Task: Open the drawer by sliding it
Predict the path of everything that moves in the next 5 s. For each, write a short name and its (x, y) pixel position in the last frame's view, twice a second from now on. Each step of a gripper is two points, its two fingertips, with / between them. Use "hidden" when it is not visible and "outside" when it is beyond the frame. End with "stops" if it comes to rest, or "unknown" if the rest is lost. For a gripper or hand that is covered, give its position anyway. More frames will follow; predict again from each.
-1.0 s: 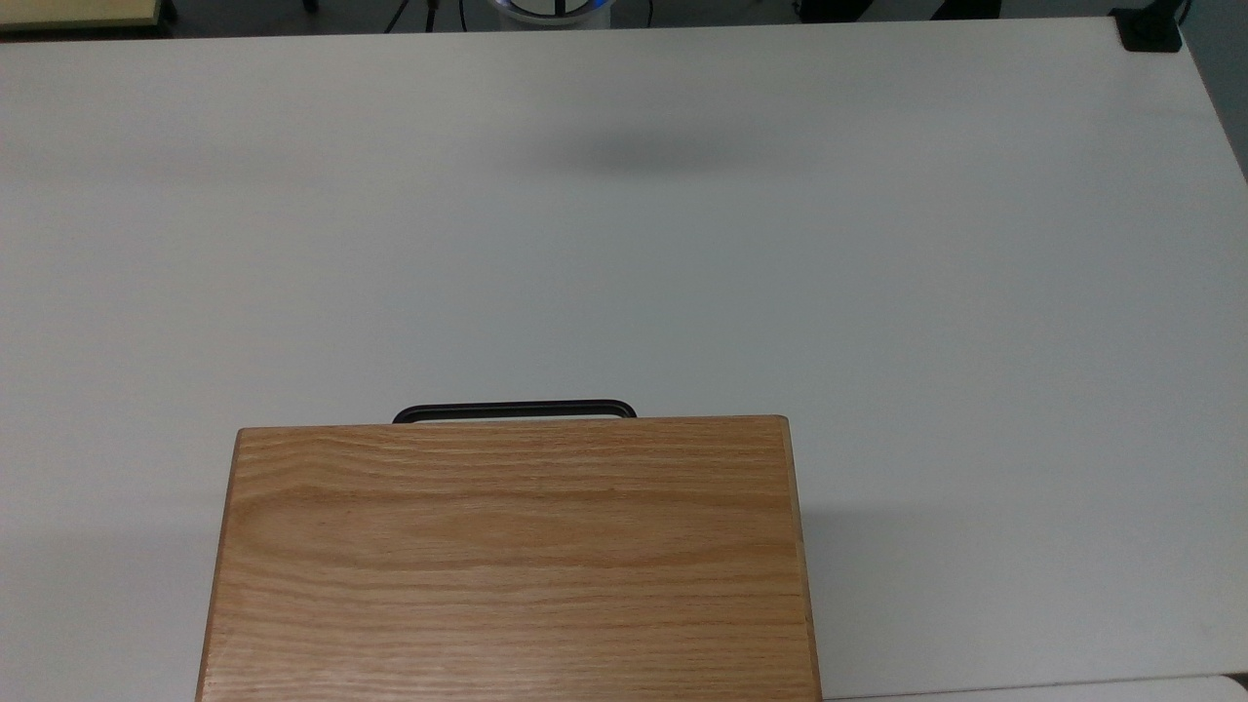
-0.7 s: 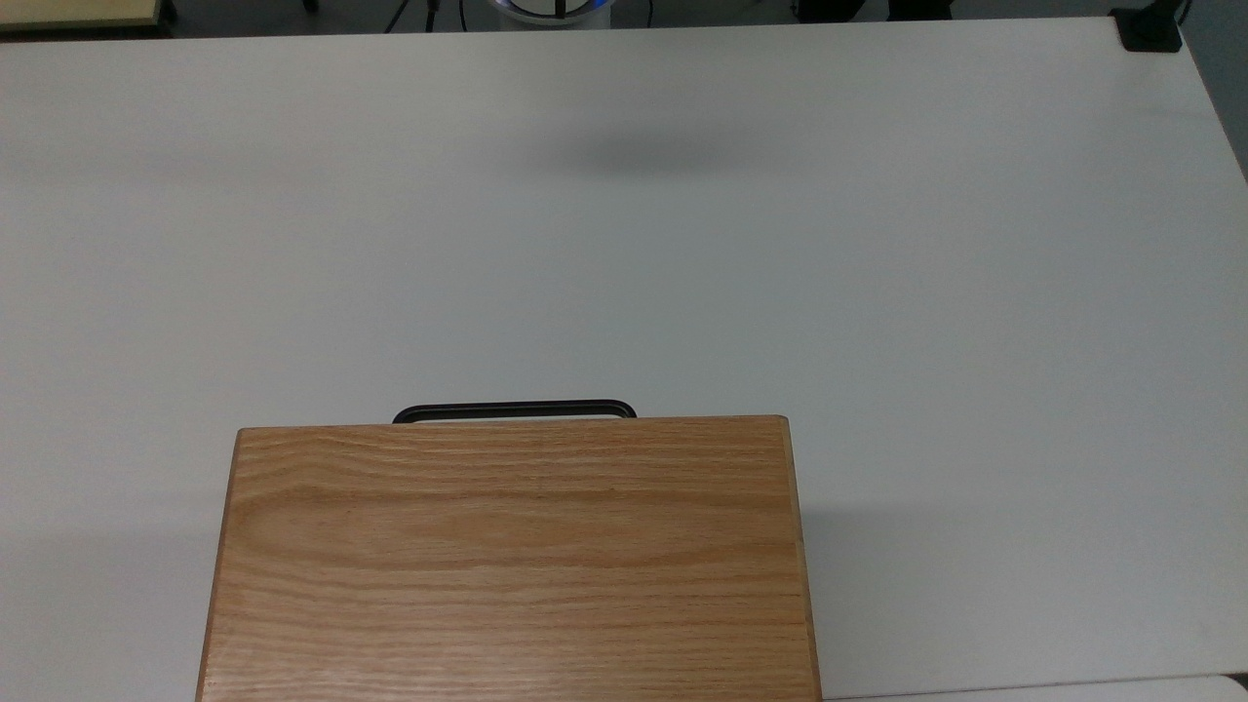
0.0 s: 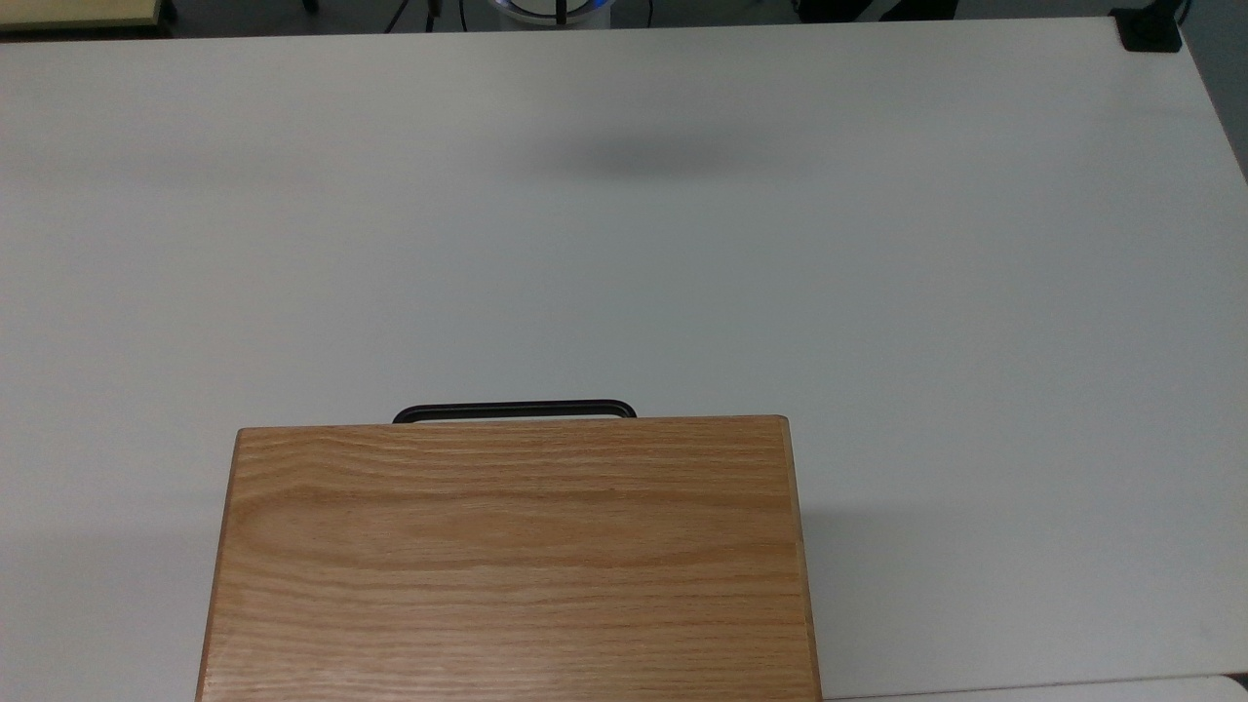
wooden drawer with black handle: (515, 581) (515, 581) (515, 581) (515, 581) (515, 581) (516, 530) (516, 428) (513, 311) (511, 283) stops
gripper: (443, 4)/(557, 11) (446, 70)/(560, 87) (467, 232)/(495, 279) (470, 356)/(464, 387) (483, 396)/(479, 425) (489, 408)/(488, 417) (488, 253)/(491, 264) (479, 155)/(485, 166) (475, 123)/(482, 136) outside/(503, 20) outside

